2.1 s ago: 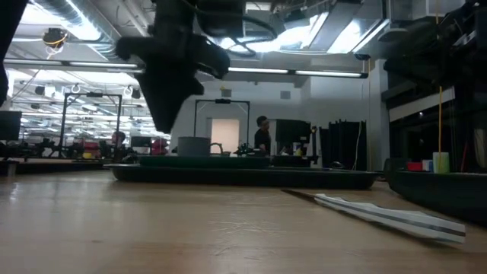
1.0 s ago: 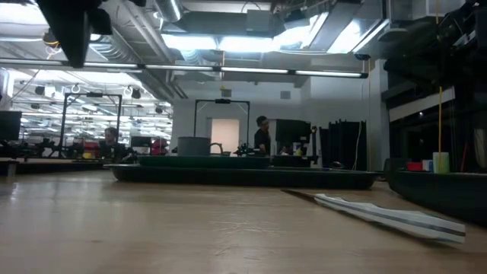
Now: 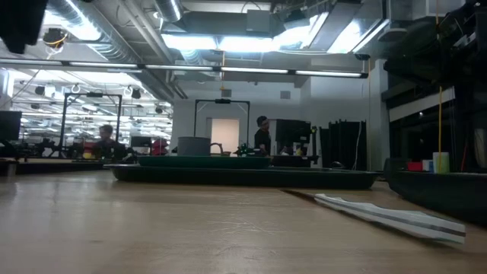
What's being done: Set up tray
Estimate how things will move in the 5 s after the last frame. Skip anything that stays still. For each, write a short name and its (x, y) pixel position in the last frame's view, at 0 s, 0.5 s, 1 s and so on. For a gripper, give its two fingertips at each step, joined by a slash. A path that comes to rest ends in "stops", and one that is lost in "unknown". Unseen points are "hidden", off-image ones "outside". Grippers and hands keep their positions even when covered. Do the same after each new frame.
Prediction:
blue bowl: hidden hidden hidden hidden hidden (9, 124) (46, 104) (110, 100) (160, 106) (187, 118) (196, 128)
robot's left gripper: (17, 53)/(26, 46) outside outside outside outside outside (43, 82)/(43, 82) (108, 86)/(108, 86) (155, 92)/(155, 92) (184, 101)/(184, 101) (192, 123)/(192, 123)

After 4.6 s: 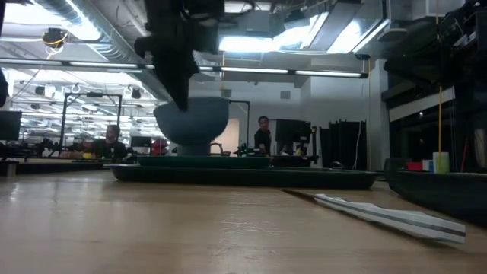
blue bowl: (192, 120) (197, 129) (202, 139) (206, 146) stops
robot's left gripper: (184, 108)/(184, 108) (192, 125)/(192, 125) (196, 134)/(196, 134) (197, 133)/(196, 134) (207, 124)/(205, 125) (210, 85)/(208, 84) (191, 63)/(190, 63) (172, 32)/(172, 32) (158, 39)/(158, 39) (134, 47)/(134, 47) (127, 54)/(127, 54)
robot's right gripper: (384, 67)/(383, 67) (384, 67)/(384, 67) (383, 71)/(382, 71) (382, 73)/(382, 73) (382, 73)/(382, 73) (382, 73)/(382, 73) (384, 71)/(383, 72) (384, 71)/(383, 72) (380, 55)/(380, 55) (374, 13)/(374, 13) outside

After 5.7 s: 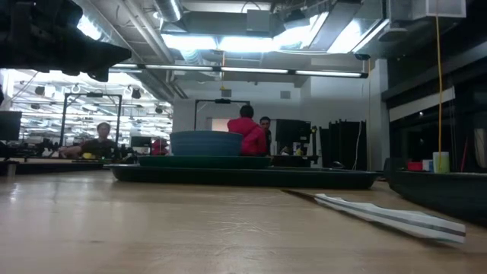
black cloth napkin: (450, 194) (450, 194) (450, 194) (450, 194) (450, 194) (450, 194) (450, 194) (450, 194) (449, 194) (451, 187) (456, 170)

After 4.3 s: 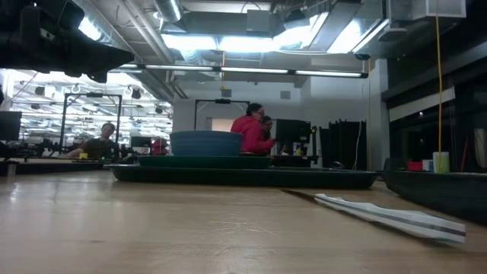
black cloth napkin: (449, 193) (454, 176) (459, 159) (440, 121) (405, 82) (380, 68) (355, 78) (333, 94) (318, 112) (303, 129) (304, 149)
robot's right gripper: outside outside outside outside outside outside (375, 2)/(375, 2) (354, 29)/(354, 29) (337, 45)/(337, 45) (314, 87)/(314, 87) (311, 132)/(311, 132)

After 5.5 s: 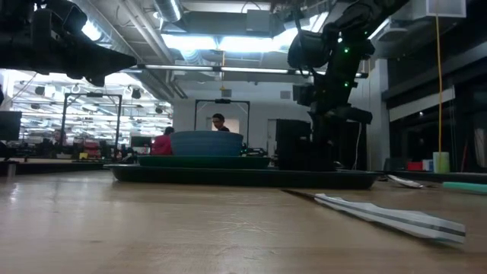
black cloth napkin: (306, 158) (307, 161) (308, 162) (310, 163) (310, 163) (312, 170) stops
robot's right gripper: (315, 148)/(315, 148) (319, 154)/(316, 153) (324, 156)/(320, 154) (327, 156)/(323, 155) (331, 157)/(323, 155) (337, 154)/(327, 155) (323, 116)/(319, 119) (329, 83)/(330, 85) (338, 87)/(340, 88) (352, 96)/(352, 96) (353, 101)/(355, 101)

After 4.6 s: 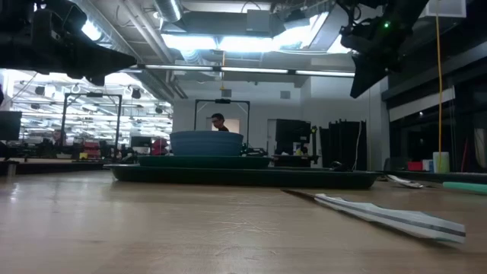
metal fork: (395, 180) (395, 180) (395, 180) (395, 180) (395, 180) (395, 180) (395, 180) (395, 180) (395, 180) (395, 180) (372, 173)
robot's left gripper: (134, 62)/(134, 62) (139, 68)/(139, 68) (142, 80)/(142, 80) stops
robot's right gripper: (352, 97)/(352, 97) (353, 101)/(356, 102) (371, 122)/(376, 122) (382, 139)/(392, 139) (380, 152)/(392, 150) (377, 162)/(388, 160) (384, 181)/(396, 180) (384, 181)/(395, 180) (385, 185)/(393, 184) (387, 185)/(390, 185) (382, 182)/(384, 182)

